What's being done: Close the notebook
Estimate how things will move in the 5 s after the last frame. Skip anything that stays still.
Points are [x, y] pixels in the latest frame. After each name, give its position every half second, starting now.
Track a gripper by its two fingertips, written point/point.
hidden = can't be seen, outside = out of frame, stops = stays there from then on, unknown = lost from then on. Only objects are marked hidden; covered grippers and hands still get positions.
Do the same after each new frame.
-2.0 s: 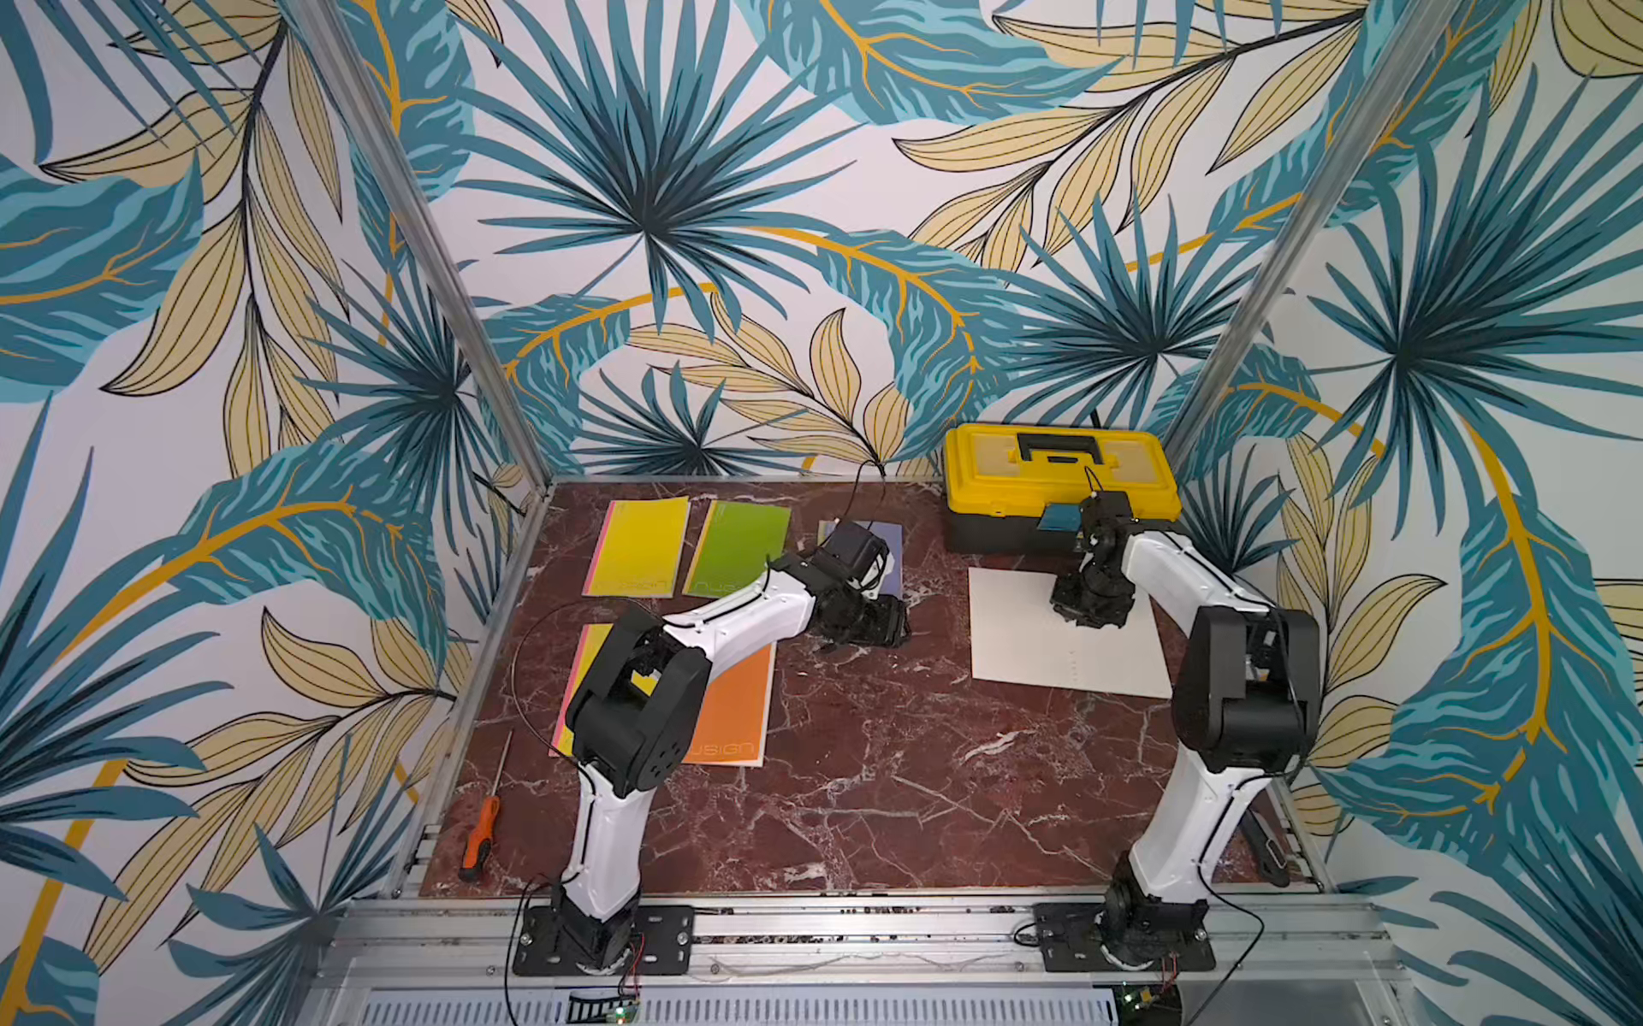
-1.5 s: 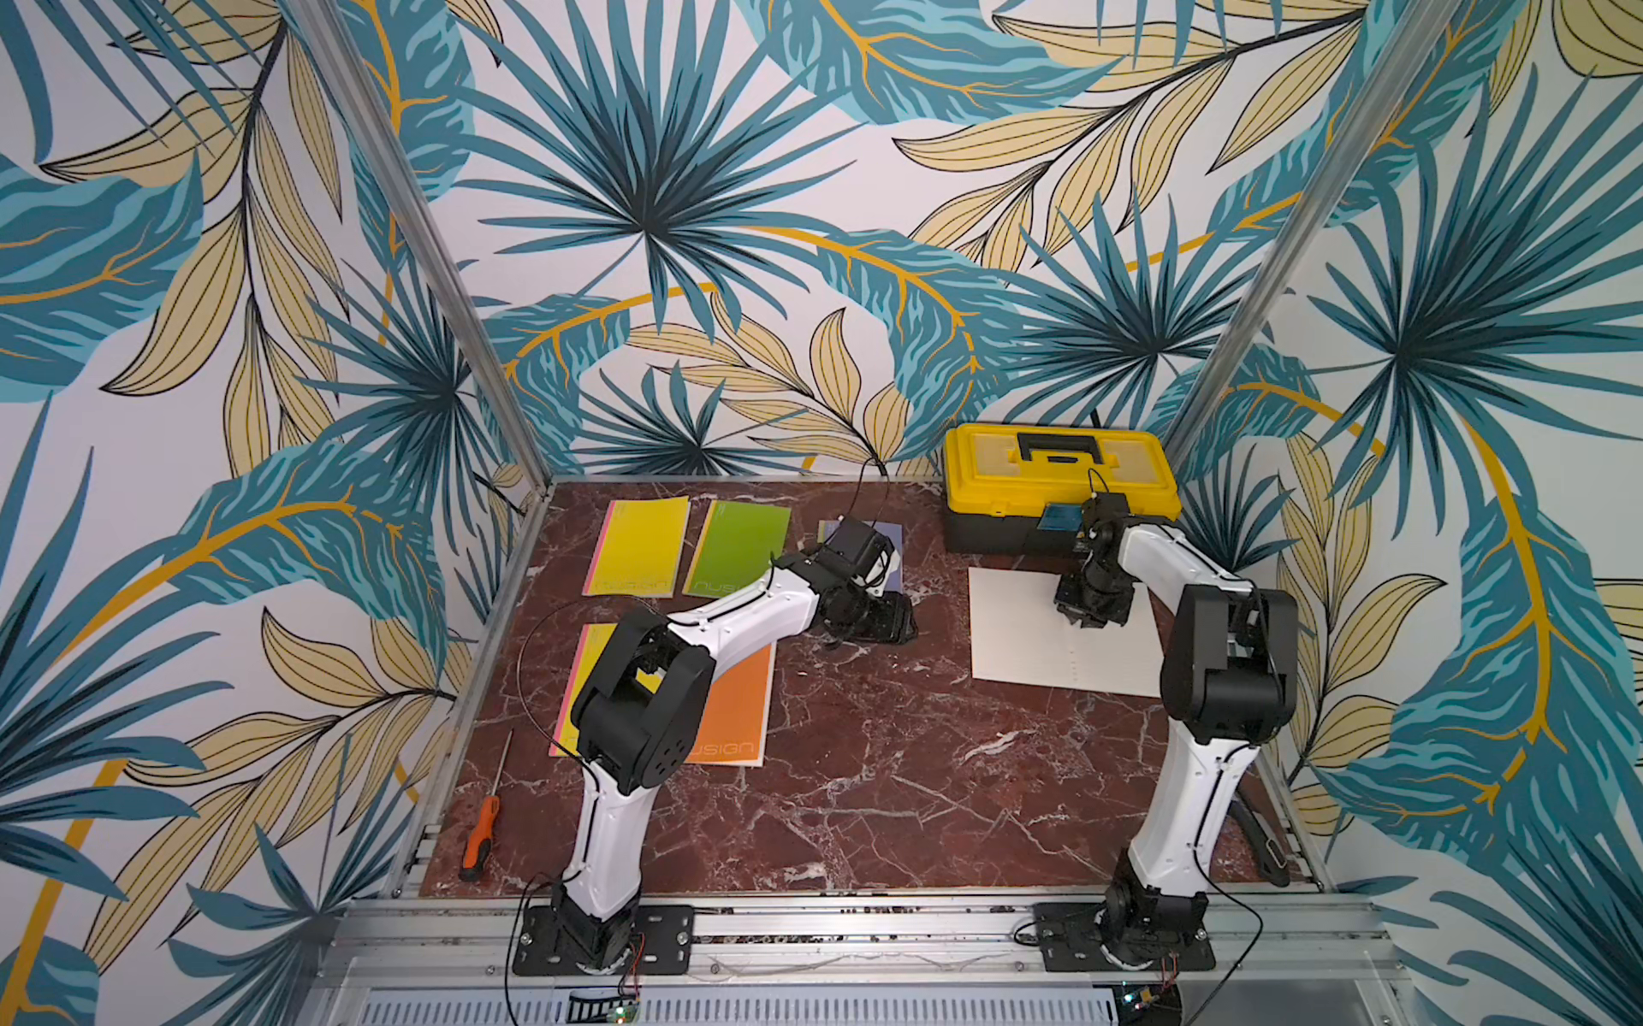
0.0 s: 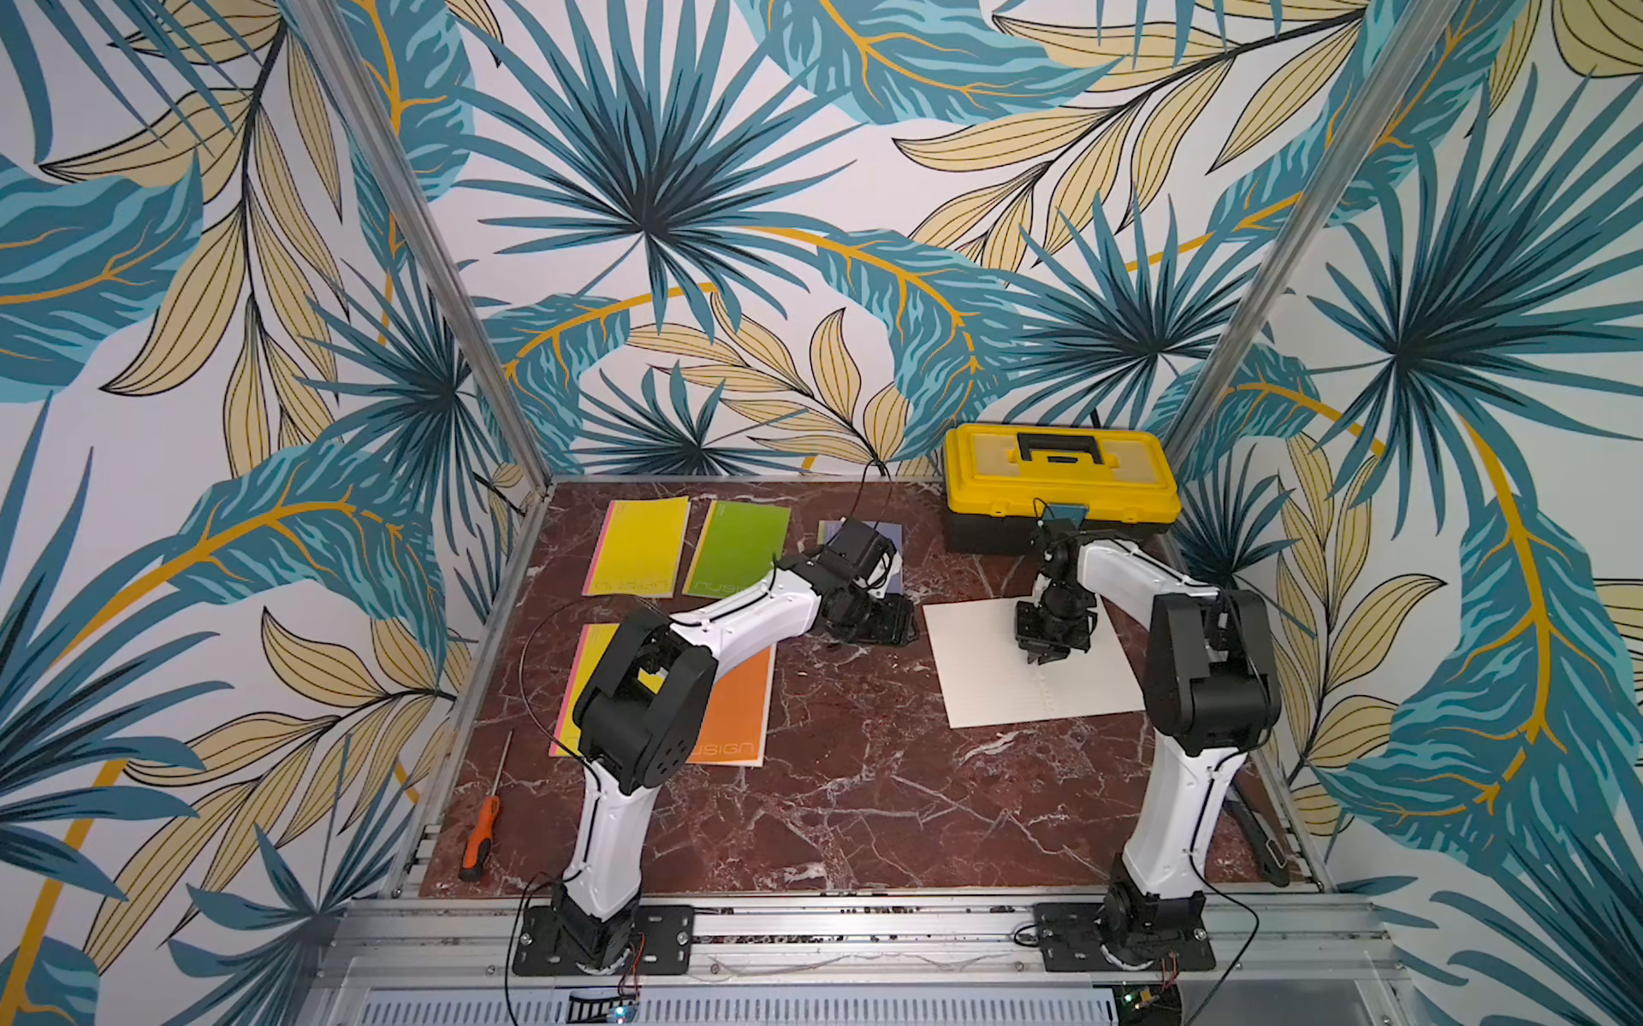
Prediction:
robot's left gripper: [886, 635]/[920, 637] [873, 684]/[907, 687] [885, 690]/[919, 693] [896, 687]/[931, 690] [894, 693]/[929, 696] [896, 694]/[931, 697] [911, 690]/[947, 693] [925, 687]/[961, 688] [945, 683]/[979, 683] stops
robot's right gripper: [1030, 662]/[1037, 663] [1007, 698]/[1015, 699] [1016, 676]/[1022, 677] [1023, 676]/[1028, 677] [1022, 679]/[1027, 680] [1022, 680]/[1027, 681] [1022, 681]/[1027, 682] [1020, 683]/[1026, 684] [1017, 687]/[1022, 688] [1015, 682]/[1043, 690] [994, 700]/[1041, 709]

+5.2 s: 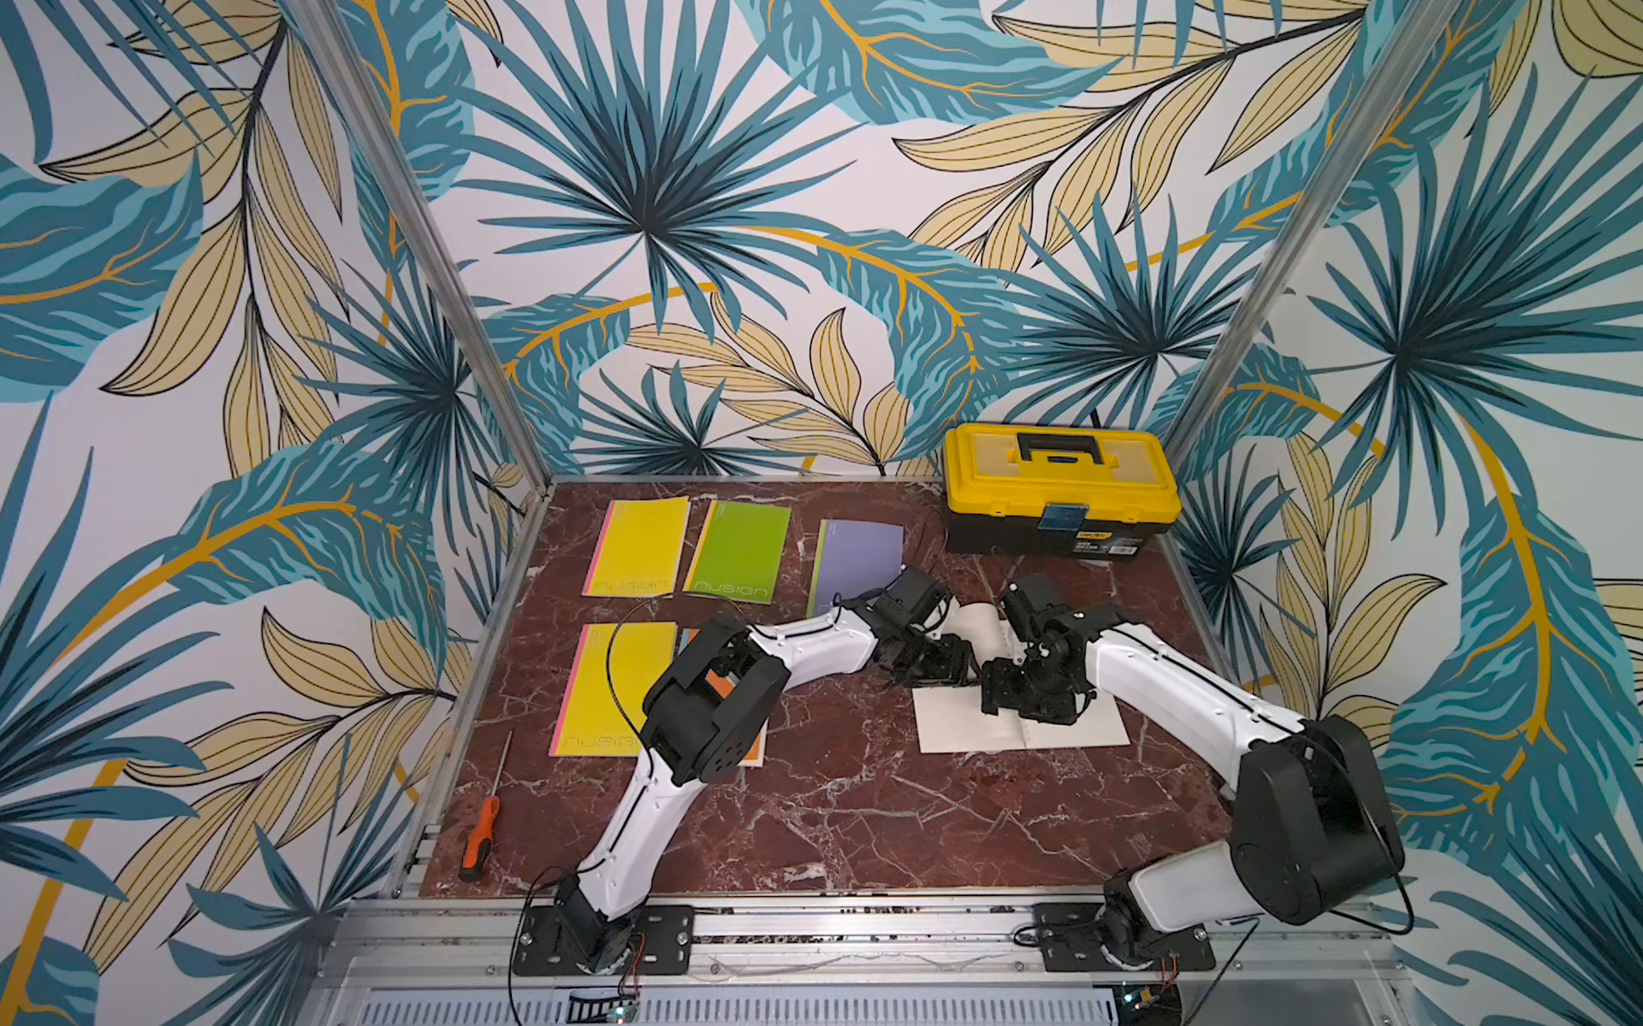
robot's left gripper: [949, 682]/[983, 681] [948, 683]/[981, 682] [946, 682]/[978, 681] [946, 681]/[977, 680] [945, 681]/[976, 680] [945, 681]/[975, 679] [943, 680]/[974, 679] [943, 680]/[973, 678] [919, 669]/[952, 670] [896, 662]/[931, 664] [890, 665]/[924, 666]
robot's right gripper: [986, 708]/[1034, 715] [991, 714]/[1038, 719] [1004, 700]/[1051, 705] [982, 695]/[1026, 701] [985, 701]/[1028, 706] [1013, 694]/[1058, 697] [1066, 684]/[1112, 690] [1109, 619]/[1152, 632] [1068, 666]/[1074, 668] [1022, 674]/[1024, 674] [1015, 684]/[1016, 685]

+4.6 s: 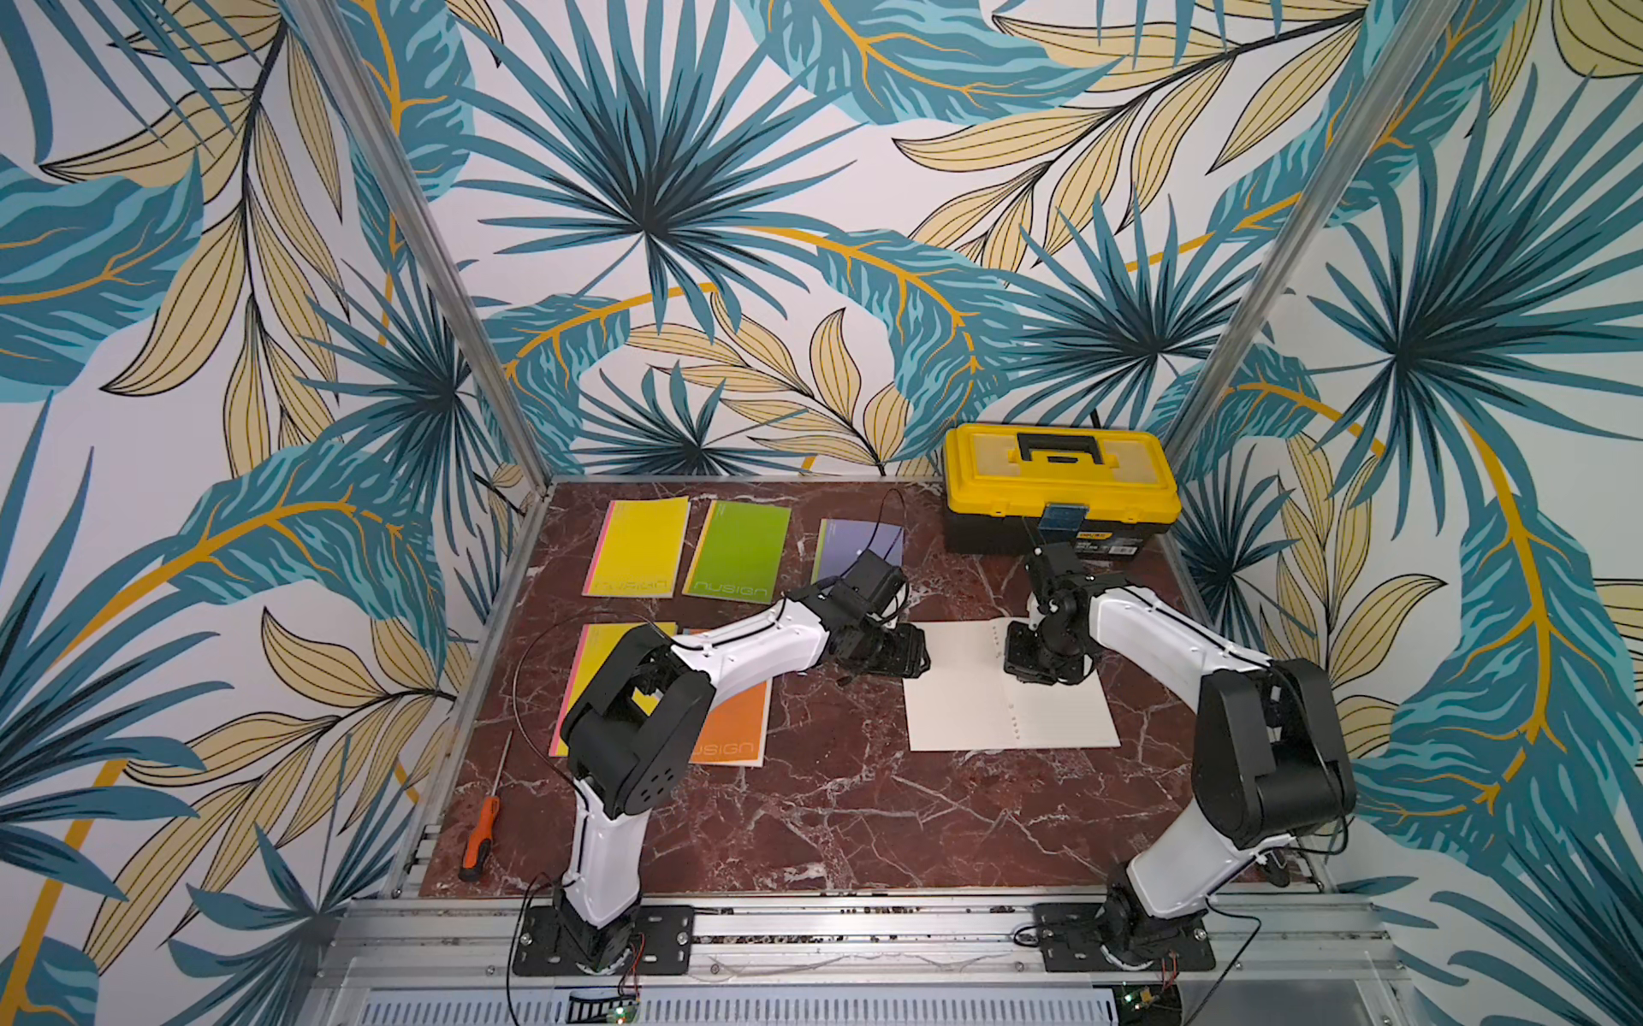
orange notebook with white pages: [1006, 682] [1008, 680] [1009, 680] [1009, 680] [1014, 678] [1025, 677] [1036, 677] [1042, 675] stops
robot's left gripper: [893, 663]/[928, 664] [890, 667]/[924, 668] [897, 674]/[930, 675] [914, 671]/[940, 671] [944, 666]/[968, 666] [964, 666]/[987, 668] [984, 664]/[1007, 670] [1010, 652]/[1033, 664] [1027, 658]/[1047, 669] [1034, 664]/[1054, 675] [1025, 674]/[1052, 687]
robot's right gripper: [1020, 676]/[1021, 676] [1015, 685]/[1016, 685] [1015, 685]/[1016, 685] [1014, 685]/[1014, 686] [1000, 687]/[1000, 687] [1004, 671]/[1005, 671] [1033, 648]/[1040, 651] [1054, 644]/[1064, 648] [1077, 642]/[1089, 647] [1091, 640]/[1104, 646] [1085, 643]/[1109, 654]

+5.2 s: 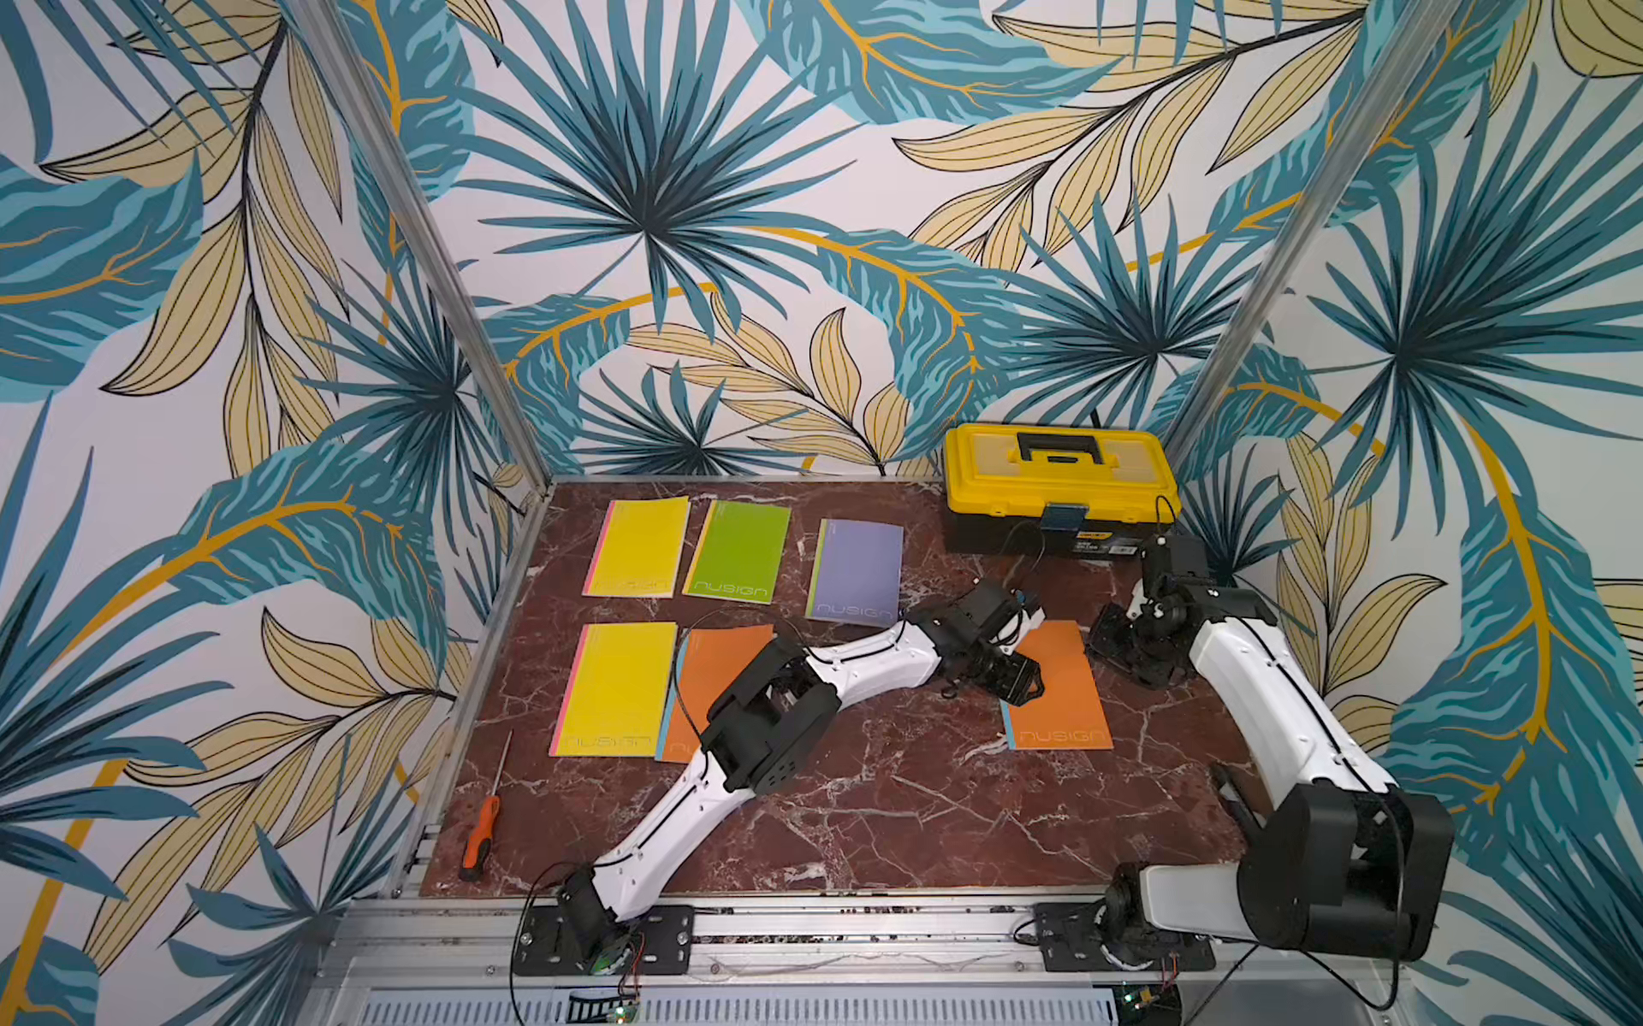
orange notebook with white pages: [1050, 682] [1050, 682] [1050, 682] [1049, 682] [1030, 684] [997, 689] [972, 698] [943, 709] [908, 713] [877, 708] [868, 708]
robot's left gripper: [1012, 676]/[1041, 690] [1003, 672]/[1033, 686] [991, 672]/[1021, 687] [990, 672]/[1020, 686] [978, 674]/[1009, 687] [939, 690]/[971, 700] [921, 711]/[953, 720] [889, 745]/[923, 753] [856, 752]/[891, 760] [818, 750]/[854, 755] [821, 728]/[860, 735]
robot's right gripper: [1087, 651]/[1111, 664] [1076, 672]/[1104, 689] [1076, 674]/[1104, 689] [1075, 677]/[1101, 690] [1059, 678]/[1081, 688] [1024, 690]/[1046, 698] [1001, 707]/[1024, 713] [971, 720]/[994, 723] [933, 716]/[956, 717] [894, 709]/[916, 709] [889, 693]/[915, 693]

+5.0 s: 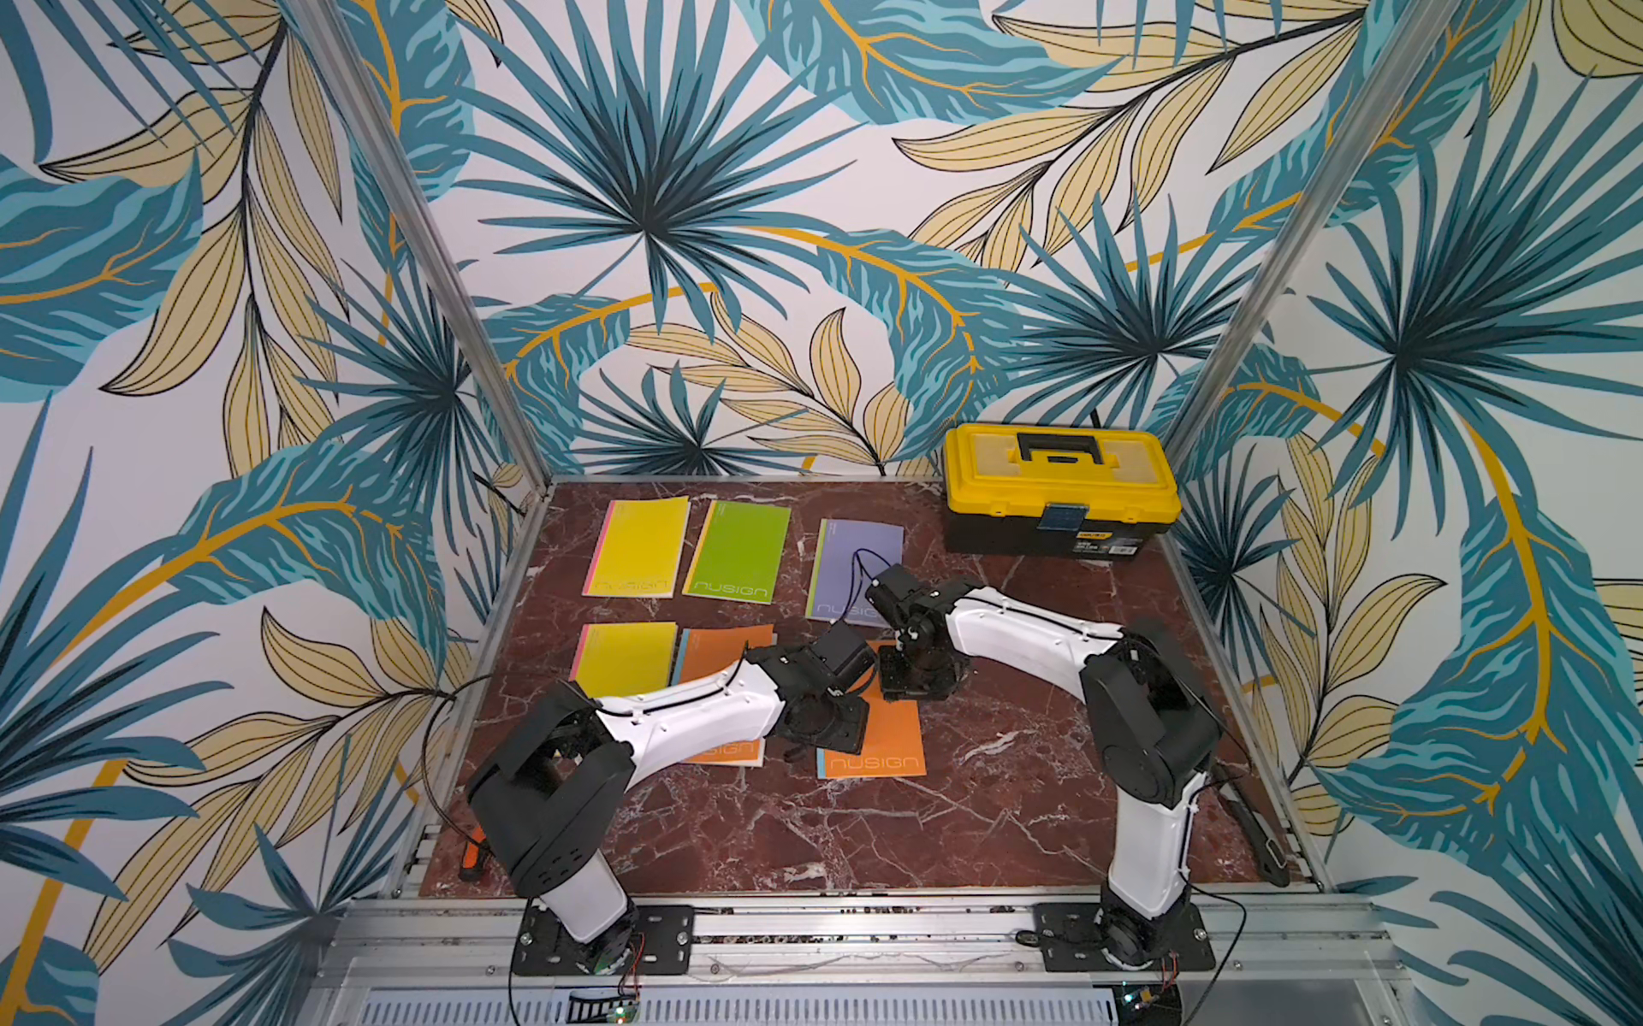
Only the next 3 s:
robot's left gripper: [821, 730]/[860, 737] [792, 667]/[849, 680] [728, 569]/[802, 582] [650, 531]/[728, 537] [589, 617]/[659, 610] [590, 623]/[655, 613] [605, 609]/[668, 605]
robot's right gripper: [889, 697]/[916, 697] [928, 627]/[972, 628] [1005, 585]/[1075, 595] [1084, 548]/[1162, 566] [1062, 585]/[1131, 597] [1052, 602]/[1118, 613] [1037, 609]/[1100, 616]

